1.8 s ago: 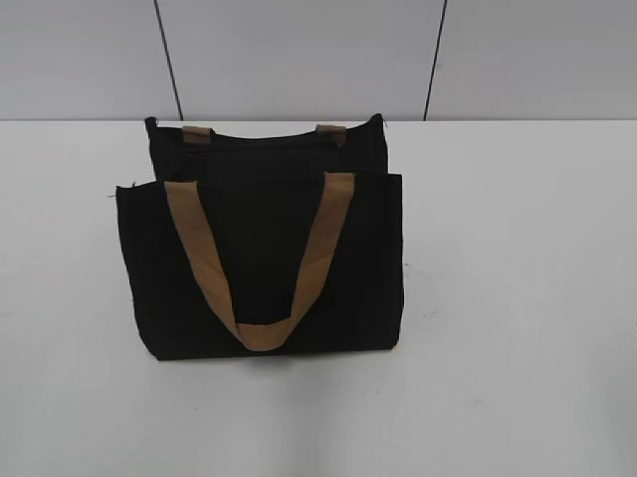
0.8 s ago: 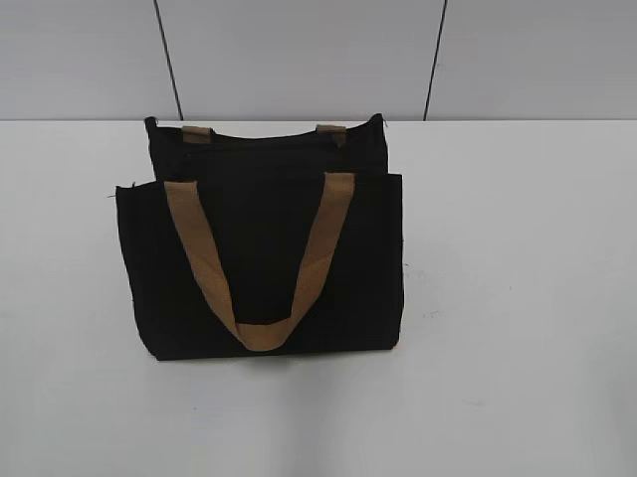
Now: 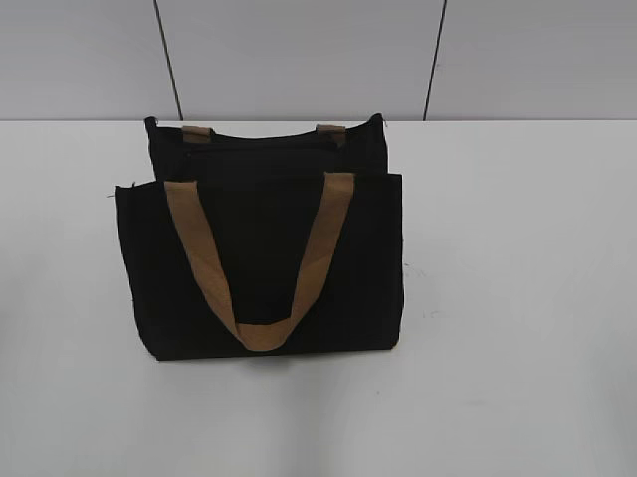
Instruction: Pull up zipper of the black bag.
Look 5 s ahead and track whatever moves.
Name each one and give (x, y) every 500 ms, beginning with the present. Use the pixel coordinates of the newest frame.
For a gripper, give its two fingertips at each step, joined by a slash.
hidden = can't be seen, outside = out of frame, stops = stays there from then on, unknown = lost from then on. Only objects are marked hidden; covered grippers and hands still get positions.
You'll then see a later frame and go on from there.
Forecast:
robot's left gripper: outside outside (19, 146)/(65, 164) (75, 225)/(111, 249) (129, 262)/(153, 286) (150, 239)/(171, 267) (165, 240)/(184, 268) (168, 233)/(188, 259) (182, 244)/(185, 248) (168, 215)/(169, 216) (124, 157)/(125, 158)

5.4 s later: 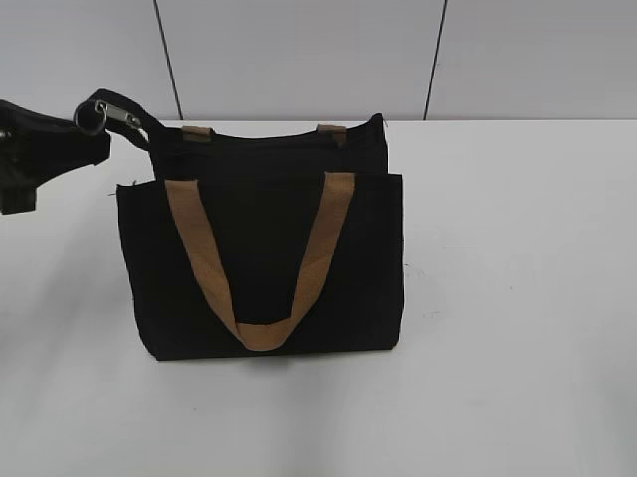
robot's left gripper: (110, 143)/(112, 144) (99, 114)/(100, 116) (82, 79)/(84, 81) (81, 79)/(82, 80) (80, 79)/(82, 80) (80, 79)/(81, 80) (74, 82)/(76, 83) stops
robot's right gripper: outside outside outside outside outside (541, 213)/(567, 194) (389, 159)/(418, 140) (185, 162)/(221, 145) (111, 180)/(149, 164) (120, 175)/(157, 161) (122, 166)/(159, 155)

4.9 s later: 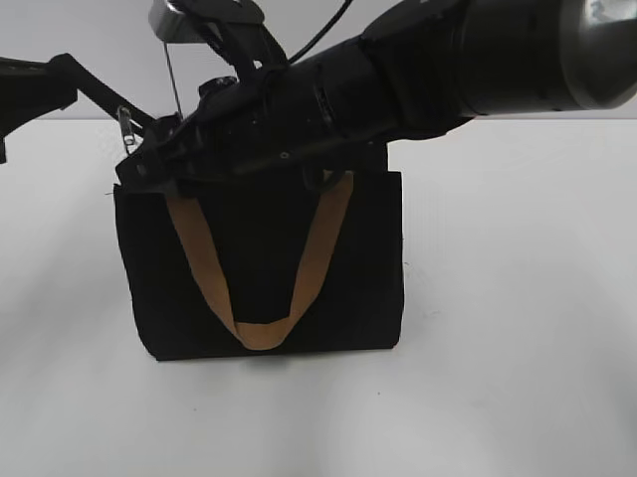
black tote bag with brown handles: (261, 241) (260, 238) (260, 239) (259, 239) (259, 239) (260, 240) (261, 241) (261, 239) (265, 233) (266, 228) (258, 228)
robot's left gripper: (73, 83)/(74, 84) (70, 84)/(72, 85) (70, 84)/(72, 86) (70, 84)/(71, 86) (69, 84)/(71, 86) (69, 84)/(71, 86) (68, 85)/(70, 86) (56, 68)/(57, 69) (53, 59)/(55, 61) (46, 49)/(48, 50) (36, 41)/(38, 43)
robot's right gripper: (124, 171)/(161, 158) (117, 149)/(151, 138) (127, 145)/(150, 137) (131, 154)/(151, 147) (134, 149)/(146, 145) (142, 156)/(142, 156) (145, 148)/(145, 148) (176, 150)/(176, 150) (229, 145)/(229, 145) (264, 142)/(264, 142) (316, 132)/(316, 132)

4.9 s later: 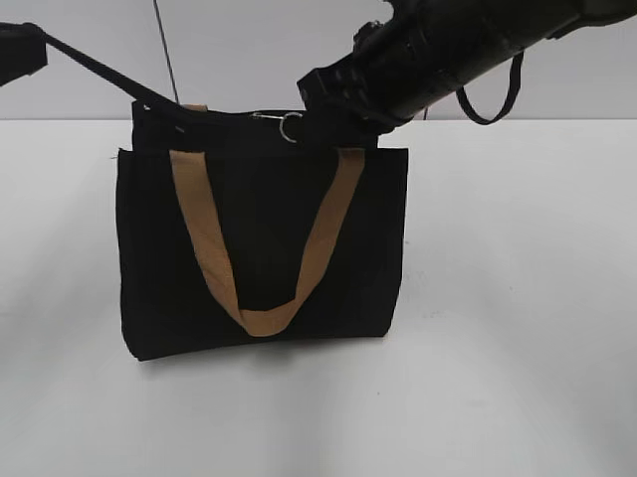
black tote bag with brown handles: (260, 228) (251, 230) (249, 230) (244, 237) (238, 246) (234, 252) stops
robot's left gripper: (37, 41)/(38, 43) (34, 39)/(36, 40) (33, 38)/(35, 40) (15, 33)/(29, 42) outside outside outside outside outside outside outside
robot's right gripper: (306, 138)/(306, 138) (361, 123)/(361, 123) (370, 123)/(370, 123) (355, 123)/(391, 120) (382, 106)/(424, 96) (433, 91)/(477, 80) (564, 145)/(623, 142) outside outside outside outside

